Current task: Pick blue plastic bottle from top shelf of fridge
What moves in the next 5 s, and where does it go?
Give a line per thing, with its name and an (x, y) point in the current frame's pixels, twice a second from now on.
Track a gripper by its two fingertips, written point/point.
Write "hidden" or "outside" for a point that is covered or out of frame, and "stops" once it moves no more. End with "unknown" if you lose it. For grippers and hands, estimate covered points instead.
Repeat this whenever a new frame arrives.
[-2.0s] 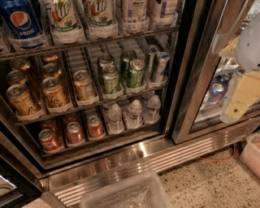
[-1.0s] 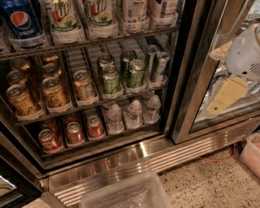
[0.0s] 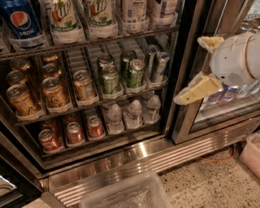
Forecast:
robot gripper with yellow fingers: (175, 100)/(199, 40) (171, 91)/(204, 30) (169, 85)/(206, 22) (166, 80)/(207, 15) (159, 77)/(205, 12) (151, 71)/(201, 11) (147, 59)/(197, 9) (150, 45)/(195, 6) (155, 30)/(191, 3) (158, 22)/(194, 1) (160, 16)/(195, 0)

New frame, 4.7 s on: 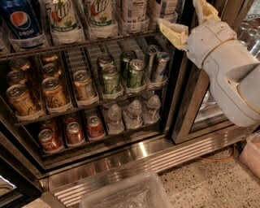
robot gripper with yellow fingers: (158, 20)/(195, 0) (161, 14)/(195, 0) (162, 9)/(191, 0) (161, 5)/(186, 0) (156, 3)/(183, 0) (151, 1)/(180, 0) (149, 1)/(177, 0) (148, 0)/(176, 0) (150, 0)/(174, 0) (153, 0)/(173, 0) (153, 0)/(174, 0)

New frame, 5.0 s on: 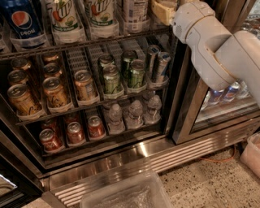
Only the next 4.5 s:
blue-labelled plastic tea bottle: (165, 4) (166, 3) (167, 1) (169, 1) (171, 0) (164, 2) (168, 16) (174, 35) (177, 57) (178, 72)
robot gripper with yellow fingers: (153, 0)/(174, 0) (154, 1)/(175, 0) (154, 1)/(176, 0) (159, 1)/(181, 0) (165, 0)/(187, 0) (156, 0)/(181, 0) (153, 24)/(178, 17) (156, 57)/(181, 40) (159, 83)/(184, 63) (160, 101)/(185, 78)

